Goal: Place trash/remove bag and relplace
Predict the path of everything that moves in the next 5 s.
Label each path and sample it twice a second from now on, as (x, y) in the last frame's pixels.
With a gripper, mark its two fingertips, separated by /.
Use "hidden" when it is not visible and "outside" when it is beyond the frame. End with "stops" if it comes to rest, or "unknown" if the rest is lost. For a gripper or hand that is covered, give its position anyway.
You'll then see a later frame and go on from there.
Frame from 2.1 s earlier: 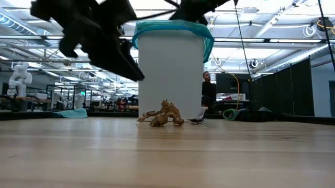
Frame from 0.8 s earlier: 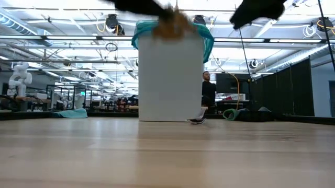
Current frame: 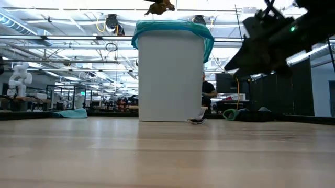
robot's left gripper: (161, 2)/(161, 2) (160, 18)/(159, 18) (160, 22)/(160, 21) outside outside outside outside outside outside outside (106, 1)/outside
robot's right gripper: (225, 70)/(234, 77) (205, 90)/(216, 96) (202, 98)/(213, 104) (198, 113)/(208, 118) (199, 110)/(199, 110) (192, 104)/(196, 105) (186, 111)/(198, 109) (198, 117)/(199, 116) (183, 52)/(183, 52) outside (170, 9)/(172, 12)

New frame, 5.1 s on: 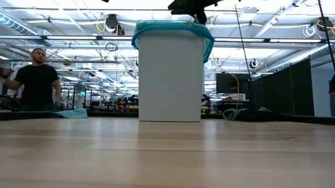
robot's left gripper: (107, 1)/outside (107, 1)/outside (107, 1)/outside (107, 1)/outside outside outside outside (125, 27)/(128, 24) (127, 23)/(127, 23) (127, 28)/(127, 27) (120, 42)/(120, 42)
robot's right gripper: (169, 8)/(172, 13) outside outside outside outside outside (228, 17)/(232, 19) (228, 22)/(231, 32) (223, 20)/(226, 32) (221, 24)/(224, 36) (227, 38)/(227, 51)

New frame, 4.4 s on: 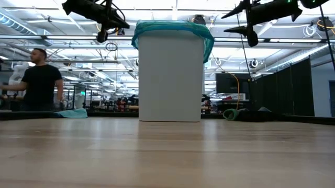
white trash bin: (171, 73) (171, 73) (171, 73) (171, 73) (171, 73) (171, 73) (171, 73) (170, 72) (169, 71) (164, 69) (162, 68)
teal trash bag: (173, 32) (173, 32) (173, 32) (173, 32) (173, 32) (173, 32) (173, 32) (174, 32) (174, 31) (170, 27) (169, 25)
robot's left gripper: (128, 26)/(129, 26) (120, 42)/(120, 41) (126, 41)/(126, 40) (129, 36)/(129, 35) (130, 33)/(130, 32) (132, 20)/(132, 19) (124, 11)/(124, 10) (133, 25)/(133, 24) (150, 44)/(150, 43) (137, 50)/(137, 49) (135, 45)/(136, 45)
robot's right gripper: (221, 19)/(223, 31) (224, 38)/(224, 51) (228, 40)/(227, 53) (227, 39)/(226, 52) (220, 20)/(219, 33) (207, 39)/(210, 48) (194, 59)/(196, 68) (189, 56)/(189, 67) (190, 57)/(192, 68) (195, 47)/(199, 60) (215, 38)/(218, 52)

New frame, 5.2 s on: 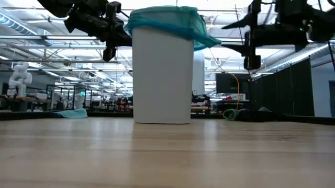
white trash bin: (163, 68) (168, 67) (174, 66) (178, 65) (178, 65) (178, 65) (178, 65) (178, 65) (177, 65) stops
teal trash bag: (171, 25) (175, 23) (180, 22) (183, 21) (181, 20) stops
robot's left gripper: (136, 44)/(136, 43) (139, 37)/(139, 36) (142, 23)/(142, 22) (144, 1)/(144, 0) (142, 5)/(142, 4) outside outside (121, 21)/(121, 21) (148, 36)/(148, 36) stops
robot's right gripper: (222, 30)/(221, 45) (225, 39)/(223, 53) (224, 34)/(221, 48) (224, 34)/(221, 49) (224, 36)/(221, 50) (227, 27)/(223, 41) (213, 21)/(211, 32) (217, 54)/(217, 54) (210, 46)/(210, 46) (211, 56)/(211, 56) (231, 37)/(230, 39)

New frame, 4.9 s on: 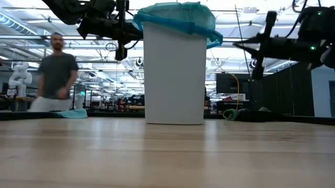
robot's left gripper: (147, 36)/(147, 36) (147, 35)/(147, 35) (145, 27)/(145, 27) (137, 2)/(137, 2) outside (134, 5)/(134, 5) (129, 24)/(129, 24) outside outside (135, 35)/(135, 35) (145, 12)/(145, 12)
robot's right gripper: (233, 43)/(233, 44) (224, 38)/(223, 48) (224, 22)/(221, 32) (219, 11)/(216, 22) outside/(189, 5) (177, 2)/(178, 8) outside/(171, 3) (159, 14)/(160, 20) (157, 9)/(158, 15) (157, 6)/(158, 12) (156, 11)/(157, 17)

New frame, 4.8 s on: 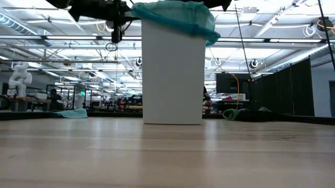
robot's left gripper: (144, 17)/(144, 16) (149, 5)/(149, 5) (149, 2)/(149, 2) (146, 0)/(146, 0) (129, 9)/(129, 9) (134, 1)/(134, 1) outside outside (136, 12)/(136, 12) outside outside
robot's right gripper: (156, 8)/(157, 15) (151, 19)/(152, 25) (150, 13)/(151, 19) (149, 11)/(150, 17) (154, 3)/(154, 9) outside outside/(155, 4) outside/(155, 4) outside/(154, 3) (155, 2)/(156, 9) (155, 1)/(155, 8)

